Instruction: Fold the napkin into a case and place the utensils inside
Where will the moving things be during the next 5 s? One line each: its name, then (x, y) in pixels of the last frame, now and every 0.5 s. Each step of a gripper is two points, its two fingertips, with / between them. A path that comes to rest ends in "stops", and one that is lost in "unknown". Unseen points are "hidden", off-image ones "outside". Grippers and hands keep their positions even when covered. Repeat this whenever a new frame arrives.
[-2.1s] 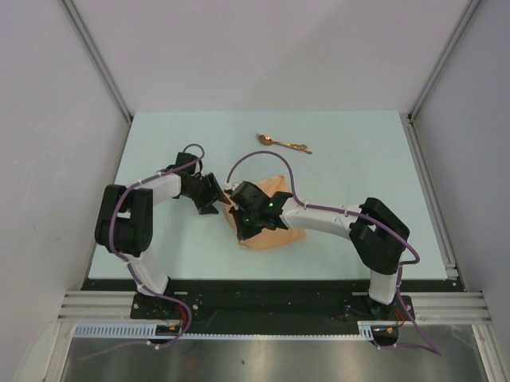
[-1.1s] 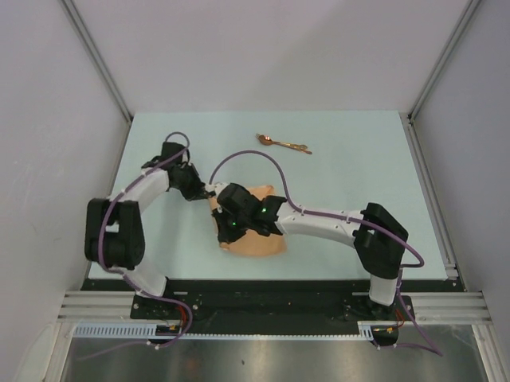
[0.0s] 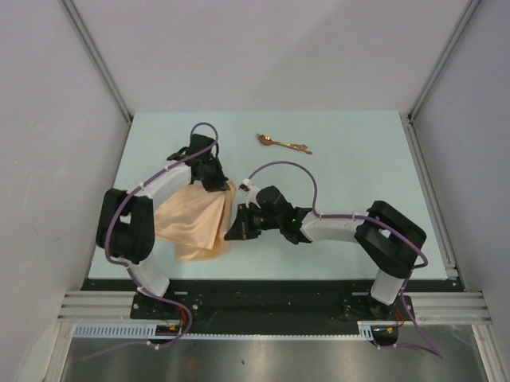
orange cloth napkin: (198, 222) (219, 223) (231, 226) (234, 228) (234, 228) (235, 228) (236, 229) stops
robot's left gripper: (228, 187)/(228, 187) (256, 191)/(257, 191) (245, 170)/(261, 167) (239, 227)/(254, 231) (236, 244)/(247, 247) (244, 249)/(244, 249) (255, 248)/(255, 248) (273, 253)/(273, 253) (269, 256)/(276, 258) (269, 215)/(284, 218) (266, 193)/(276, 196)
robot's right gripper: (225, 239)/(225, 239) (262, 247)/(262, 247) (277, 250)/(289, 251) (279, 208)/(286, 210) (272, 210)/(275, 211) (271, 215)/(272, 215) (270, 210)/(271, 210) (273, 205)/(273, 205) (273, 205)/(274, 206) (283, 225)/(291, 227) (271, 246)/(281, 248)

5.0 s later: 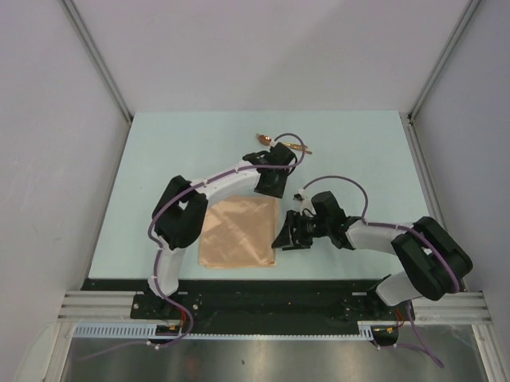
orange cloth napkin: (238, 232) (238, 232) (239, 232) (241, 232) (241, 231) (241, 231) (241, 231) (246, 228) (262, 216) (269, 205) (269, 205)
robot's left gripper: (267, 193)/(277, 195) (268, 197)/(274, 199) (271, 200)/(271, 200) (277, 203)/(277, 203) (269, 192)/(285, 197) (217, 188)/(235, 189) (196, 200)/(215, 199) (197, 199)/(215, 198) (208, 216)/(223, 214) (216, 214)/(230, 209) (220, 192)/(232, 185)
robot's right gripper: (272, 246)/(282, 248) (269, 253)/(275, 255) (270, 262)/(273, 263) (272, 264)/(272, 265) (272, 265)/(272, 265) (282, 224)/(292, 226) (274, 207)/(286, 209) (278, 208)/(279, 208) (301, 191)/(301, 191) (285, 174)/(286, 174) (295, 173)/(312, 170)

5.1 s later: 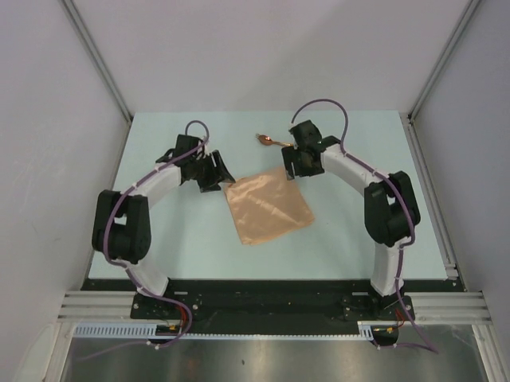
robot's left gripper: (221, 188)/(234, 181) (219, 192)/(230, 187) (220, 191)/(230, 187) (222, 191)/(231, 187) (220, 189)/(231, 183) (215, 188)/(228, 180) (219, 196)/(232, 186) (231, 205)/(245, 195) (229, 206)/(243, 195) (236, 201)/(237, 199) (225, 205)/(225, 205)
robot's right gripper: (289, 179)/(308, 175) (254, 218)/(271, 207) (245, 229)/(259, 220) (240, 239)/(252, 230) (238, 241)/(250, 232) (242, 236)/(243, 235) (256, 230)/(256, 230) (257, 222)/(257, 222) (256, 219)/(256, 219) (256, 221)/(256, 221) (242, 236)/(242, 236)

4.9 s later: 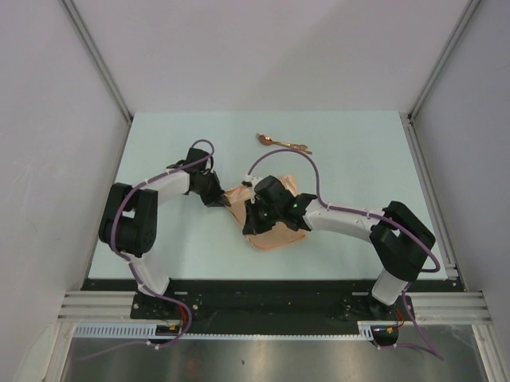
orange cloth napkin: (267, 212) (266, 212) (267, 210) (270, 209) (274, 209) (276, 210) (278, 213) (280, 214) (280, 214) (280, 214) (283, 210)
robot's left gripper: (229, 204)/(229, 204) (227, 202)/(227, 202) (233, 193)/(233, 193) (242, 191)/(242, 191) (264, 187)/(264, 187) (269, 189)/(272, 188) (267, 177)/(280, 171) (252, 176)/(259, 175) (255, 183)/(264, 182) (260, 187)/(266, 187) (270, 179)/(270, 179)
robot's right gripper: (244, 233)/(244, 233) (249, 234)/(249, 234) (256, 226)/(256, 226) (264, 227)/(264, 227) (283, 223)/(283, 223) (288, 228)/(288, 228) (291, 234)/(291, 234) (291, 224)/(300, 225) (275, 191)/(279, 191) (272, 188)/(277, 188) (279, 180)/(279, 180)

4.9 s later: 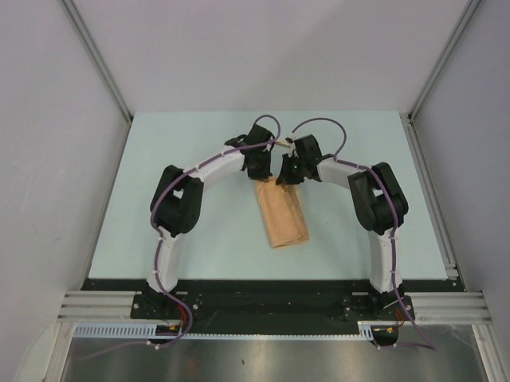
robot's left gripper: (268, 181)/(268, 181) (274, 180)/(277, 179) (258, 183)/(269, 182) (264, 210)/(278, 210) (269, 219)/(283, 220) (272, 224)/(286, 229) (271, 225)/(286, 233) (274, 227)/(289, 236) (270, 226)/(283, 235) (265, 230)/(268, 232) (252, 231)/(263, 237)
robot's right gripper: (278, 183)/(278, 183) (283, 173)/(283, 173) (284, 175)/(297, 177) (301, 203)/(314, 205) (301, 214)/(307, 215) (298, 217)/(310, 220) (306, 234)/(316, 237) (305, 233)/(310, 236) (305, 234)/(307, 234) stops

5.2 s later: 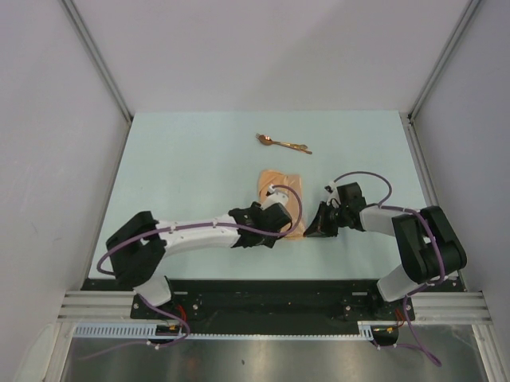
robot's left gripper: (254, 228)/(269, 235) (295, 200)/(296, 200) (299, 210)/(299, 210) (287, 205)/(287, 205) (276, 206)/(276, 206) (274, 197)/(279, 197) (245, 221)/(246, 221) (251, 221)/(251, 220) (254, 226)/(254, 226) (256, 228)/(256, 228) (258, 230)/(258, 230)
robot's right gripper: (305, 234)/(305, 234) (300, 220)/(305, 222) (302, 222)/(302, 222) (301, 220)/(301, 220) (301, 220)/(301, 220) (297, 217)/(304, 219) (284, 240)/(284, 240) (273, 240)/(273, 240) (270, 238)/(270, 238) (267, 235)/(267, 235) (256, 235)/(256, 235)

